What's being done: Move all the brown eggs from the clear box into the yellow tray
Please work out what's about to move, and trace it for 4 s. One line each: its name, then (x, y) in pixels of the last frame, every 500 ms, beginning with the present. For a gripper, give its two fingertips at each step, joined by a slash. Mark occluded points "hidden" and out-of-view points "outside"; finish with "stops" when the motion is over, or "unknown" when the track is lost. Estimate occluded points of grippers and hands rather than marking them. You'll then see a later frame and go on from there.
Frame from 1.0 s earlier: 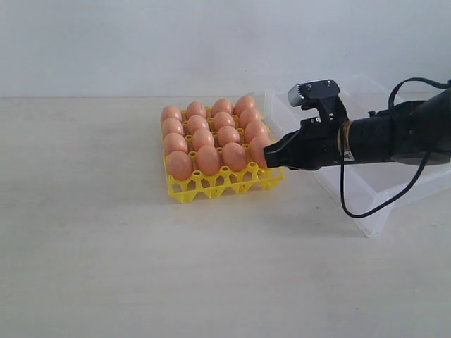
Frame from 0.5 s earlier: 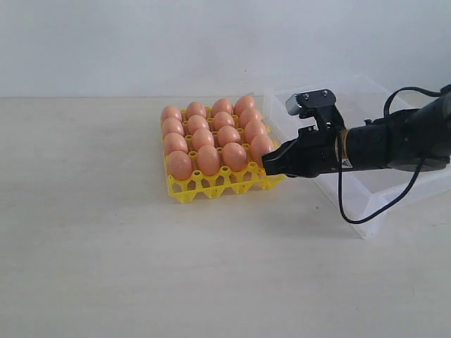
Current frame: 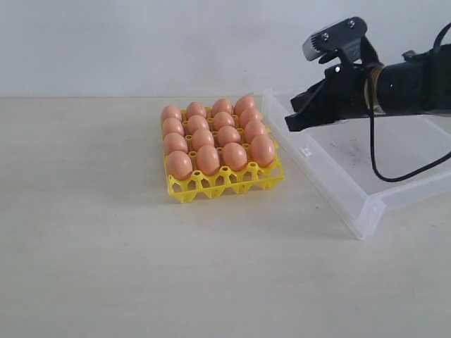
robot's right gripper: (295, 102)/(295, 101) (417, 34)/(417, 34) outside outside stops

